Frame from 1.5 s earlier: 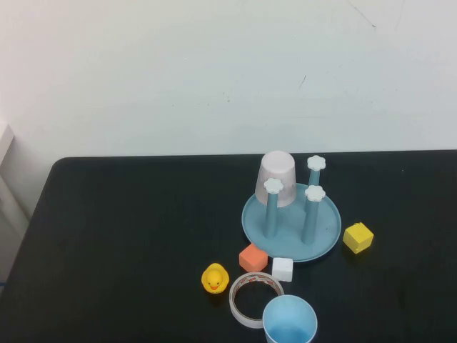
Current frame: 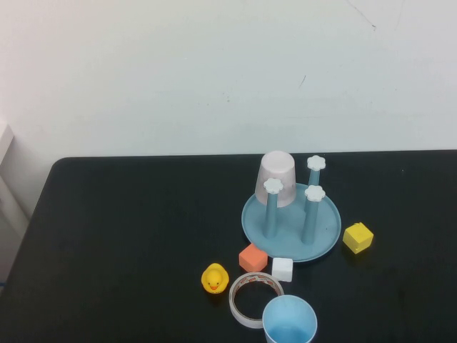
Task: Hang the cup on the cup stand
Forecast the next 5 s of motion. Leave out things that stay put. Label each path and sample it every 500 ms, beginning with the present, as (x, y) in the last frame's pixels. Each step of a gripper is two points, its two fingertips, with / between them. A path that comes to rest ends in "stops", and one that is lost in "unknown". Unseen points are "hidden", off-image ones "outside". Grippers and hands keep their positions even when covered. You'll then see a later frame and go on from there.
light blue plastic cup: (289, 327) (289, 327) (289, 327) (289, 327) (289, 327) (289, 327) (289, 327) (263, 297) (254, 235) (254, 184) (253, 166)
robot's left gripper: outside (5, 315)/(5, 315) (28, 288)/(28, 288) (152, 253)/(152, 253) (242, 261)/(250, 268) (271, 299)/(296, 315) (274, 322)/(288, 330) (270, 300)/(271, 301) (241, 200)/(241, 201) (242, 140)/(243, 141) (241, 130)/(242, 131)
robot's right gripper: outside outside outside outside outside outside outside outside outside (405, 263)/(407, 265) (340, 190)/(347, 237)

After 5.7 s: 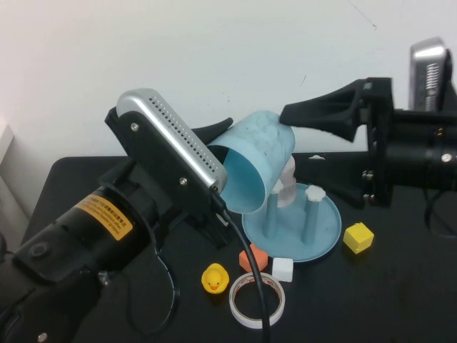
light blue plastic cup: (253, 161) (249, 158) (249, 157) (255, 135) (280, 112) (316, 123) (321, 147) (315, 135) (322, 124) (328, 126) (323, 136)
robot's left gripper: (240, 128)/(241, 129) (239, 127)/(240, 127) (238, 125)/(239, 125) (230, 127)/(250, 149) (191, 129)/(224, 165) (166, 199)/(186, 227) (175, 223)/(176, 224) (172, 246)/(173, 246) stops
robot's right gripper: (283, 115)/(295, 165) (250, 100)/(266, 153) (230, 107)/(247, 150) (229, 99)/(247, 140) (260, 66)/(284, 88) (289, 103)/(324, 86) (289, 146)/(321, 131) (283, 130)/(311, 108) (293, 117)/(317, 95) (305, 121)/(328, 96) (293, 129)/(315, 107)

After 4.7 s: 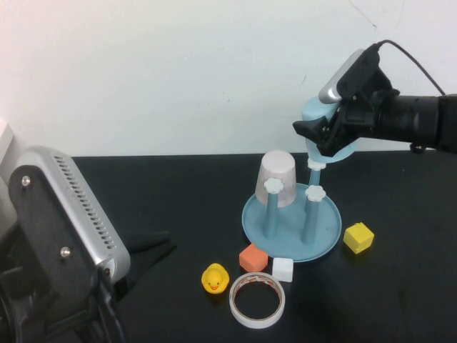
light blue plastic cup: (328, 130) (321, 140) (318, 141) (318, 146) (317, 158) (317, 170) (317, 177) stops
robot's left gripper: (172, 246)/(172, 247) (172, 246)/(172, 246) (172, 246)/(172, 246) (172, 246)/(172, 246) (172, 247)/(172, 247) (152, 261)/(152, 261) (76, 302)/(76, 302) (30, 294)/(30, 294) (27, 291)/(27, 291) stops
robot's right gripper: (299, 126)/(322, 102) (292, 136)/(313, 116) (291, 137)/(313, 118) (294, 146)/(316, 128) (297, 144)/(326, 126) (313, 101)/(317, 98) (333, 92)/(333, 92) (393, 186)/(393, 186) (432, 312)/(432, 312) (432, 324)/(432, 324) outside

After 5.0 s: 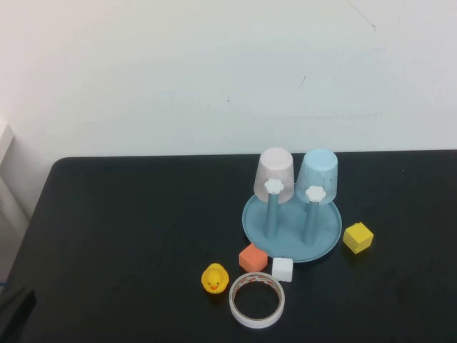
robot's left gripper: (27, 291)/(28, 291) (27, 291)/(28, 291) (27, 291)/(28, 291) (27, 291)/(28, 291) (27, 291)/(28, 291) (20, 322)/(20, 322) outside outside outside stops

